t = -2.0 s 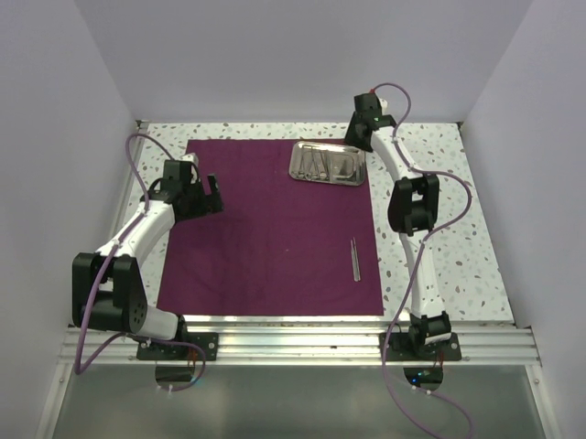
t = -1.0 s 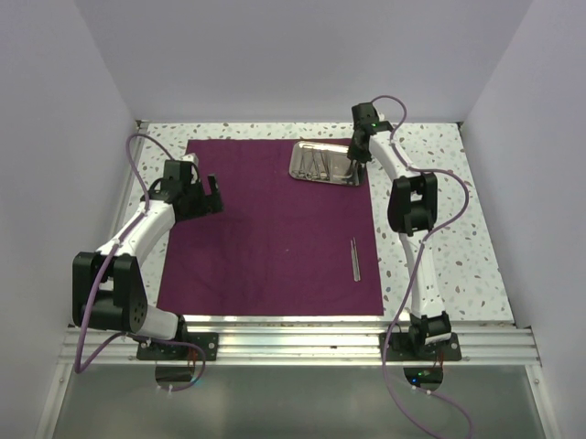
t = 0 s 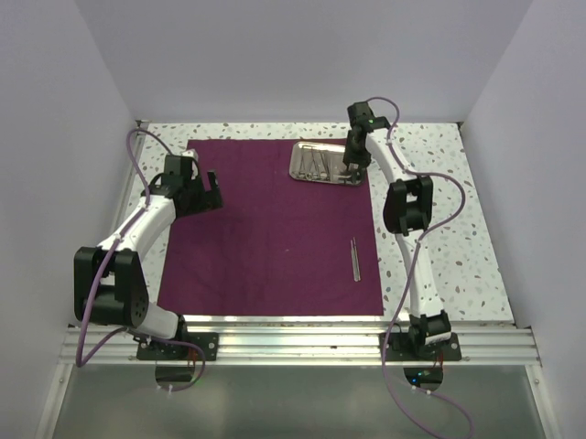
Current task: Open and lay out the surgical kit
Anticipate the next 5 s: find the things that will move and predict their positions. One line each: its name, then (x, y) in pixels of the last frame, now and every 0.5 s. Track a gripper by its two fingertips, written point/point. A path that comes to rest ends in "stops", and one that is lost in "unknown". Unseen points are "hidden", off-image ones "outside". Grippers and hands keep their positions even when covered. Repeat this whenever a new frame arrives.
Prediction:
flat steel scalpel handle: (358, 166) hidden hidden hidden hidden hidden (360, 247) (360, 257) stops
robot's left gripper: (192, 211)/(220, 204) (192, 209)/(220, 202) (190, 208)/(219, 201) (191, 209)/(220, 202) (192, 212)/(220, 205) (193, 212)/(222, 206) (197, 211)/(224, 205) (187, 210)/(211, 197) (180, 203)/(206, 191) (171, 216)/(199, 203) (165, 231)/(194, 218)
robot's right gripper: (349, 168)/(357, 170) (346, 190)/(354, 190) (349, 190)/(354, 191) (352, 190)/(352, 190) (357, 191)/(357, 191) (361, 199)/(361, 199) (361, 266)/(361, 266) (337, 220)/(358, 219) (333, 163)/(347, 165) stops

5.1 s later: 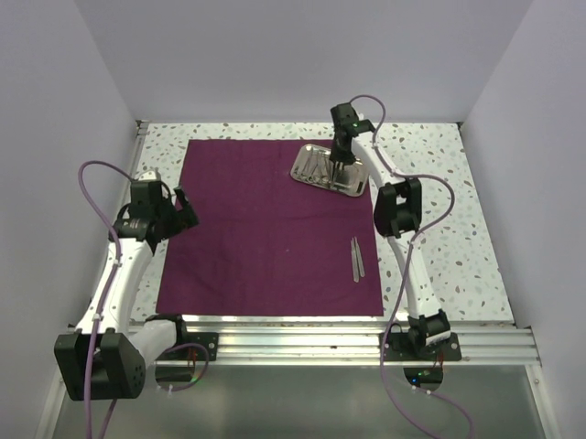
thin steel tweezers: (334, 170) (339, 176) (347, 172) (321, 174) (311, 164) (302, 160) (290, 173) hidden (222, 253) (227, 262) (227, 262)
robot's left gripper: (165, 232)/(194, 219) (174, 229)/(203, 219) (211, 181)/(236, 177) (276, 162)/(294, 163) (294, 162)/(310, 164) (305, 160)/(311, 160) (300, 172)/(300, 172) (247, 223)/(247, 223) (225, 257)/(225, 257) (206, 255)/(237, 248) (206, 249)/(238, 244)
robot's right gripper: (335, 163)/(342, 165) (334, 166)/(334, 166) (356, 156)/(356, 156) (322, 162)/(322, 162) (313, 147)/(313, 147) (305, 143)/(305, 143) (292, 140)/(315, 156) (318, 147)/(343, 160) (323, 180)/(348, 191) (323, 159)/(340, 165) (327, 159)/(335, 161)

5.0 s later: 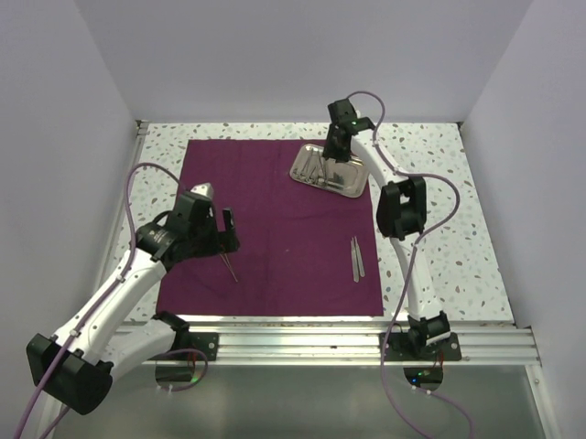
broad steel tweezers: (323, 167) (324, 167) (330, 170) (325, 157) (318, 166) (313, 164) (310, 157) (310, 156) (285, 180) (230, 260) (226, 278)
robot's left gripper: (206, 249)/(238, 244) (202, 257)/(234, 251) (209, 243)/(240, 240) (246, 201)/(274, 200) (279, 171)/(300, 170) (294, 175)/(313, 175) (299, 174)/(316, 173) (312, 166)/(312, 166) (289, 187)/(290, 187) (233, 262)/(234, 262) (225, 279)/(232, 277)
robot's right gripper: (327, 159)/(335, 161) (325, 161)/(325, 161) (332, 167)/(332, 167) (329, 148)/(329, 148) (320, 173)/(320, 173) (314, 165)/(314, 165) (311, 161)/(311, 161) (309, 159)/(309, 159) (300, 139)/(320, 159) (327, 137)/(347, 158) (326, 145)/(346, 164)

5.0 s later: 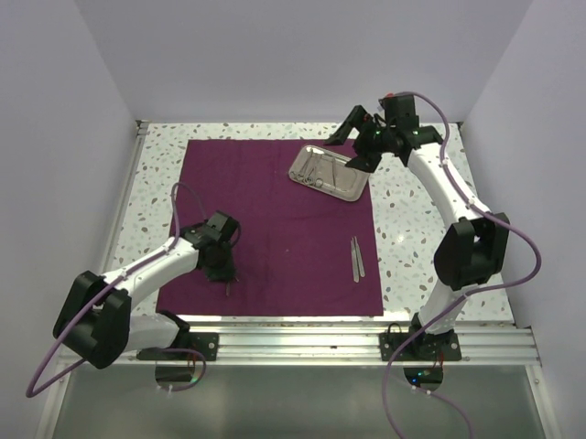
pointed steel tweezers: (334, 173) (334, 173) (334, 173) (334, 173) (333, 172) (330, 162) (301, 147) (284, 143) (278, 161) (276, 166) (232, 240)
robot's left gripper: (225, 279)/(231, 278) (219, 254)/(245, 248) (217, 245)/(243, 240) (215, 246)/(242, 243) (211, 245)/(238, 242) (222, 216)/(253, 215) (262, 171)/(275, 165) (277, 166)/(286, 160) (286, 149)/(291, 145) (287, 151)/(287, 151) (233, 247)/(233, 246)
robot's right gripper: (326, 144)/(346, 163) (327, 150)/(349, 163) (325, 164)/(339, 167) (327, 175)/(341, 176) (333, 181)/(333, 181) (335, 178)/(335, 178) (303, 164)/(303, 164) (287, 162)/(287, 162) (280, 167)/(280, 167) (275, 162)/(288, 174) (309, 156)/(329, 169)

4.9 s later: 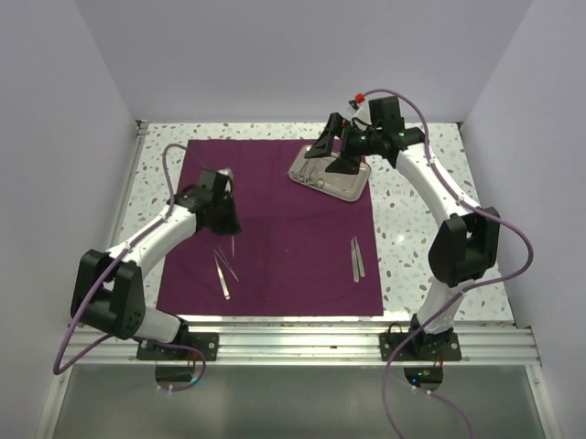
pointed steel tweezers: (233, 238) (229, 260) (227, 273) stops
steel surgical scissors: (313, 170) (313, 170) (313, 170) (313, 170) (313, 170) (314, 170) (316, 171) (321, 176) (319, 197) (311, 227) (302, 248)
robot's left gripper: (239, 229)/(240, 229) (224, 265)/(228, 265) (219, 258)/(226, 257) (219, 214)/(230, 213) (214, 219)/(225, 217) (209, 223)/(220, 222) (208, 227)/(219, 227) (207, 226)/(219, 226) (211, 223)/(222, 223) (217, 215)/(238, 214) (222, 206)/(250, 204)
robot's right gripper: (306, 156)/(325, 169) (310, 159)/(329, 172) (310, 161)/(330, 174) (309, 146)/(332, 156) (306, 160)/(328, 164) (306, 175)/(319, 176) (317, 176)/(317, 176) (320, 179)/(320, 179) (331, 162)/(331, 162) (325, 210)/(325, 210) (304, 253)/(304, 253)

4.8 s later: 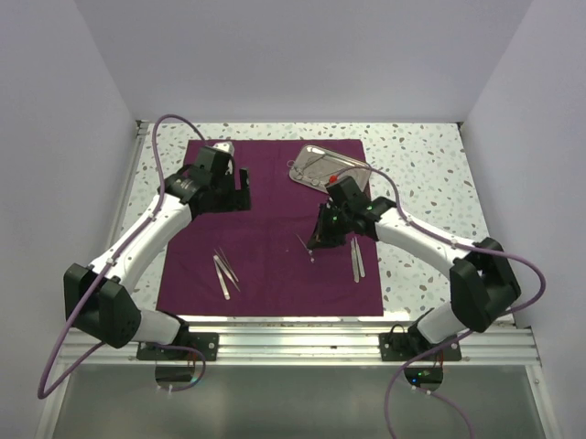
steel surgical scissors: (306, 248) (293, 250) (280, 251) stops
ring-handled steel forceps: (305, 164) (305, 164) (305, 164) (305, 164) (304, 164) (303, 165) (298, 164) (292, 164) (293, 171) (294, 175) (295, 176)
robot's left gripper: (221, 206)/(249, 204) (221, 205)/(248, 203) (215, 203)/(243, 202) (212, 212)/(240, 210) (205, 219)/(233, 218) (199, 222)/(228, 222) (197, 222)/(225, 223) (195, 223)/(224, 224) (196, 223)/(224, 223) (198, 221)/(226, 222) (205, 218)/(232, 219)
robot's right gripper: (309, 245)/(309, 245) (280, 251)/(290, 252) (285, 185)/(311, 190) (306, 160)/(327, 166) (303, 157)/(320, 164) (301, 148)/(314, 156) (300, 149)/(303, 151) (296, 150)/(296, 150) (297, 157)/(297, 157) (304, 152)/(304, 152) (302, 158)/(312, 167)

